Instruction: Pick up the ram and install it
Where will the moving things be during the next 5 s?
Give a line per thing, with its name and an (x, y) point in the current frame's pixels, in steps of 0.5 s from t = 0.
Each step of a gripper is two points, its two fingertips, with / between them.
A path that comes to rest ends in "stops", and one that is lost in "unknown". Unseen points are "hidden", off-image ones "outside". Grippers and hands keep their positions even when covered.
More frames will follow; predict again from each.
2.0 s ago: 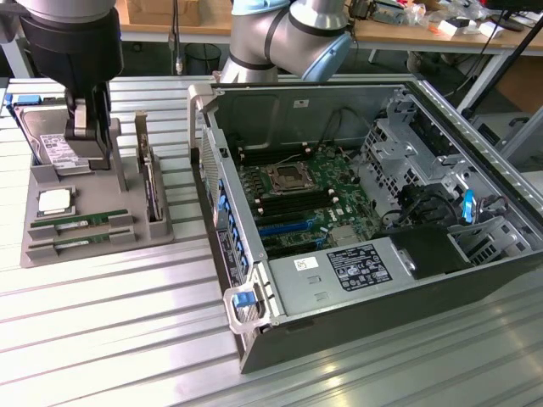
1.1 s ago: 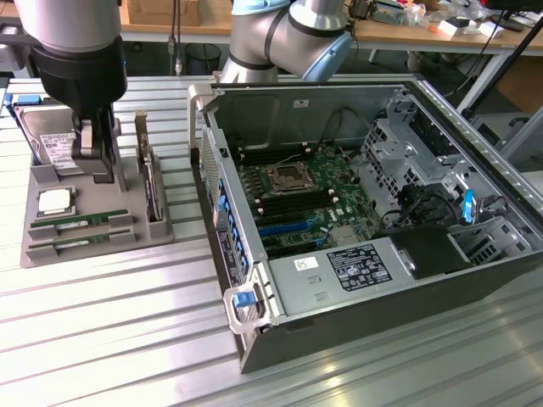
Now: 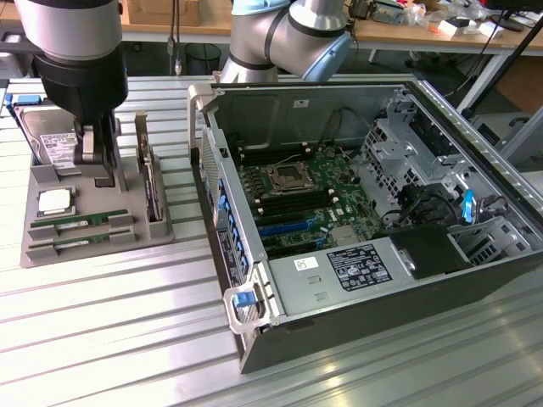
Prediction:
gripper: (107, 168)/(106, 183) (108, 170)/(106, 185) (109, 173)/(108, 188) (110, 177)/(108, 192) (110, 180)/(109, 195) (111, 182)/(110, 197) (112, 185)/(111, 200) (113, 188)/(112, 203) (113, 191)/(112, 206) (109, 193)/(108, 208) (99, 198)/(98, 213)

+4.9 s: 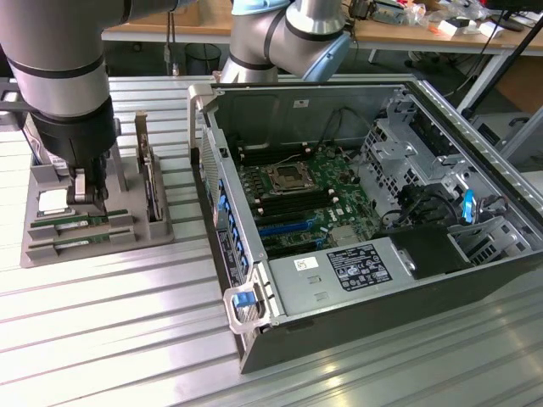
gripper: (100, 197)/(99, 212) (97, 202)/(95, 218) (93, 206)/(92, 222) (90, 210)/(90, 226) (88, 215)/(88, 230) (87, 221)/(87, 236) (87, 227)/(87, 242) (88, 230)/(88, 245) (88, 236)/(88, 238) stops

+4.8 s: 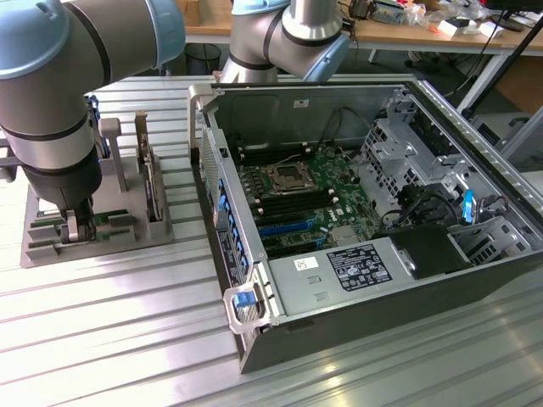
green RAM stick: (80, 240) (78, 236) (77, 232) (76, 229) (74, 225) (73, 224) (72, 222) (70, 220) (69, 217) (67, 213) (65, 209)
gripper: (88, 236)/(88, 238) (86, 232)/(86, 234) (85, 229)/(85, 230) (83, 224)/(83, 226) (81, 221)/(81, 222) (80, 219)/(80, 220) (79, 217)/(79, 218) (78, 214)/(78, 216) (77, 212)/(77, 213) (76, 209)/(76, 210) (74, 205)/(74, 206)

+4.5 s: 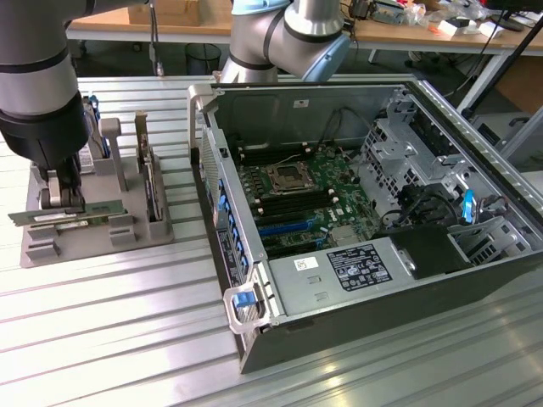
green RAM stick: (67, 213) (65, 209) (63, 206) (61, 202) (59, 198) (57, 194) (55, 189) (53, 185) (51, 180) (49, 175) (47, 170)
gripper: (76, 209)/(76, 210) (74, 205)/(74, 206) (72, 200)/(72, 201) (71, 197)/(71, 198) (69, 193)/(69, 195) (67, 187)/(67, 189) (64, 182)/(64, 183) (63, 179)/(63, 180) (62, 175)/(61, 177) (59, 170)/(59, 171) (58, 166)/(58, 168)

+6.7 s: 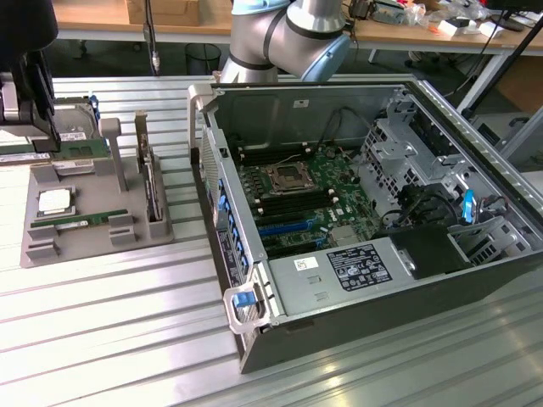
green RAM stick: (39, 153) (36, 147) (34, 140) (32, 135) (32, 135) (42, 134) (55, 133) (67, 132) (78, 131) (90, 130) (104, 130)
gripper: (49, 148)/(49, 149) (47, 142)/(47, 144) (44, 135)/(44, 136) (41, 127)/(41, 129) (41, 127)/(41, 129) (52, 127)/(52, 128) (66, 126)/(66, 127) (77, 125)/(77, 127) (88, 125)/(88, 126) (103, 124)/(103, 125) (114, 123)/(114, 125)

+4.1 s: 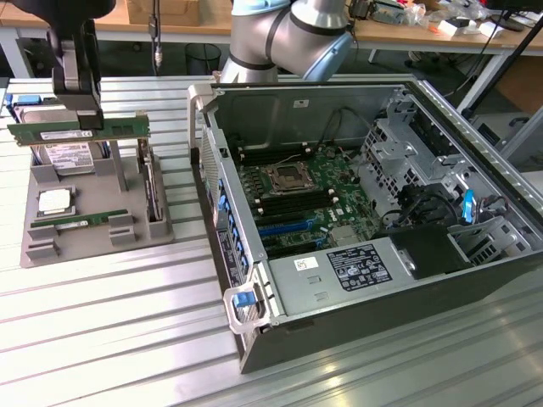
green RAM stick: (80, 131) (93, 130) (106, 129) (119, 129) (132, 128) (146, 127) (161, 127) (174, 126) (187, 125) (201, 124) (214, 123)
gripper: (90, 125)/(90, 126) (105, 124)/(105, 125) (117, 123)/(118, 124) (130, 123)/(130, 124) (144, 122)/(144, 123) (157, 121)/(157, 122) (169, 120)/(169, 122) (183, 120)/(184, 121) (197, 119)/(198, 120) (211, 118)/(211, 119) (222, 118)/(222, 119)

